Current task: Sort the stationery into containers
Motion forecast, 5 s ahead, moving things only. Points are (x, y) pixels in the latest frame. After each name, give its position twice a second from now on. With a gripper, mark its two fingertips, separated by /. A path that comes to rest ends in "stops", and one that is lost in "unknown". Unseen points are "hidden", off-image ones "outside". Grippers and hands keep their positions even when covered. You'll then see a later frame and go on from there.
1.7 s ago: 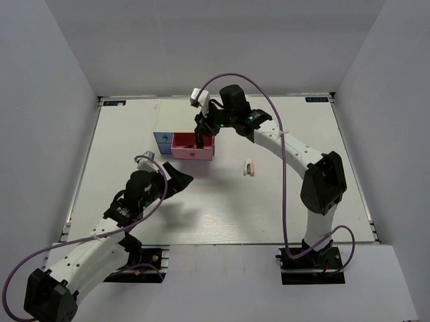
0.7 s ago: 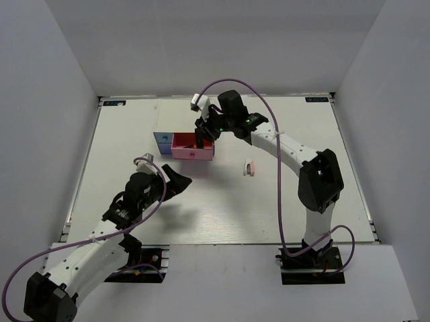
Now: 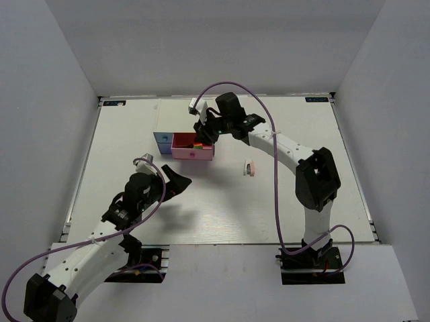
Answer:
pink drawer: (193, 146) (193, 146) (193, 146) (193, 143) (194, 139) (195, 137) stops
robot's left gripper: (175, 187)/(190, 180) (178, 184)/(191, 178) (185, 168)/(192, 165) (189, 156)/(199, 153) (192, 146)/(202, 143) (193, 139)/(202, 136) (190, 152)/(203, 148) (184, 160)/(192, 155) (184, 154)/(189, 150) (186, 151)/(190, 147) (182, 150)/(185, 147)
robot's right gripper: (194, 140)/(197, 134) (195, 136)/(197, 131) (207, 127)/(211, 118) (214, 132)/(219, 124) (223, 135)/(228, 127) (229, 138)/(235, 131) (235, 150)/(247, 135) (248, 152)/(251, 150) (253, 151)/(256, 148) stops

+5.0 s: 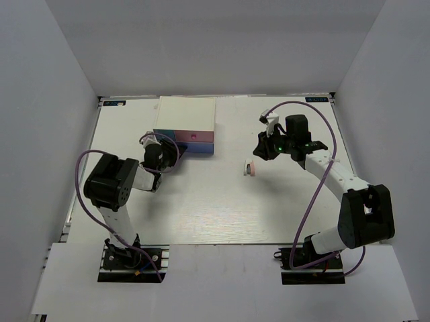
pink and white mini stapler: (249, 168) (249, 168) (249, 168) (249, 168) (249, 168) (249, 168) (249, 168) hidden (236, 154) (215, 142) (199, 143)
robot's left gripper: (181, 150)/(185, 146) (183, 147)/(186, 143) (185, 147)/(188, 143) (187, 147)/(189, 145) (185, 161)/(187, 158) (179, 167)/(190, 158) (169, 180)/(181, 174) (166, 190)/(179, 183) stops
robot's right gripper: (254, 152)/(257, 149) (254, 152)/(258, 149) (253, 152)/(257, 149) (253, 152)/(257, 149) (251, 154)/(259, 148) (252, 168)/(261, 161) (243, 168)/(255, 160) (243, 172)/(254, 166) (244, 168)/(248, 163) (223, 148)/(225, 140) (204, 152)/(203, 143)

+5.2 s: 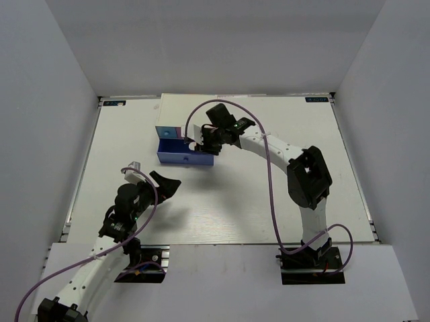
robot's left gripper: (166, 187)/(179, 181) (166, 188)/(179, 182) (170, 188)/(184, 181) (175, 176)/(190, 171) (177, 170)/(192, 165) (179, 161)/(194, 156) (180, 157)/(195, 151) (182, 149)/(197, 142) (179, 157)/(195, 151) (164, 176)/(180, 172) (162, 184)/(178, 179)
robot's right gripper: (204, 152)/(203, 143) (203, 150)/(203, 135) (195, 134)/(195, 129) (195, 137)/(196, 124) (198, 131)/(199, 124) (199, 128)/(199, 126) (199, 129)/(199, 128) (200, 129)/(200, 128) (201, 130)/(201, 128) (201, 131)/(201, 130) (201, 135)/(201, 134)

